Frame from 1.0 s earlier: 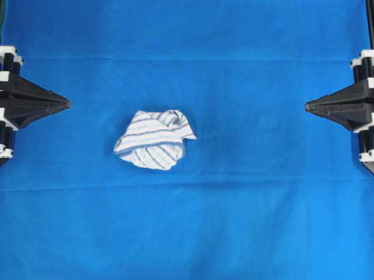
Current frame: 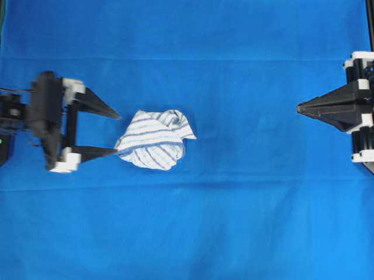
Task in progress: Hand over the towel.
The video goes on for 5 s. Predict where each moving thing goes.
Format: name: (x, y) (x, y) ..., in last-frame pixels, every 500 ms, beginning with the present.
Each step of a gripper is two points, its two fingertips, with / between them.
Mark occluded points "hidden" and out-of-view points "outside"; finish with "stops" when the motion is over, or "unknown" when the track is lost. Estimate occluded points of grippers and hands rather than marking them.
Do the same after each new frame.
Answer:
blue-striped white towel: (154, 139) (161, 140) (167, 141) (186, 119) (193, 110) (191, 111) (182, 112) (176, 114) (177, 113) (178, 113) (190, 113)
robot's left gripper: (120, 112)/(117, 155) (148, 130)/(148, 168) (151, 144)/(151, 156) (167, 121)/(166, 131) (168, 111)/(167, 121) (168, 111)/(167, 121) (168, 111)/(167, 121) (168, 111)/(167, 122) (169, 112)/(169, 123) (162, 92)/(157, 146) (106, 77)/(100, 136)
robot's right gripper: (295, 124)/(294, 110) (291, 126)/(290, 112) (291, 126)/(289, 112) (291, 125)/(289, 111) (290, 125)/(289, 112) (260, 136)/(257, 99) (182, 151)/(178, 96) (176, 144)/(174, 104) (176, 138)/(174, 111) (185, 138)/(183, 110) (201, 138)/(198, 110)

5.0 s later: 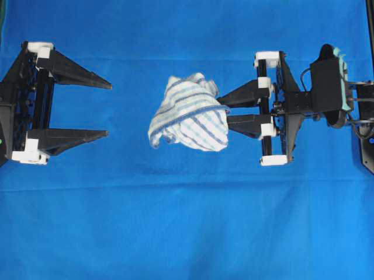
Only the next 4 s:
blue-striped white towel: (191, 113) (178, 127) (169, 132) (169, 132) stops
robot's left gripper: (106, 77)/(100, 136) (108, 79)/(102, 137) (109, 79)/(102, 137) (109, 80)/(102, 137) (108, 80)/(102, 137) (109, 81)/(103, 138) (107, 80)/(101, 137) (49, 79)/(41, 135) (37, 87)/(32, 135)
robot's right gripper: (200, 138)/(198, 110) (183, 148)/(182, 126) (180, 151)/(180, 133) (180, 152)/(181, 133) (182, 152)/(183, 113) (208, 133)/(207, 83) (217, 130)/(216, 78) (284, 129)/(282, 76) (316, 142)/(313, 96)

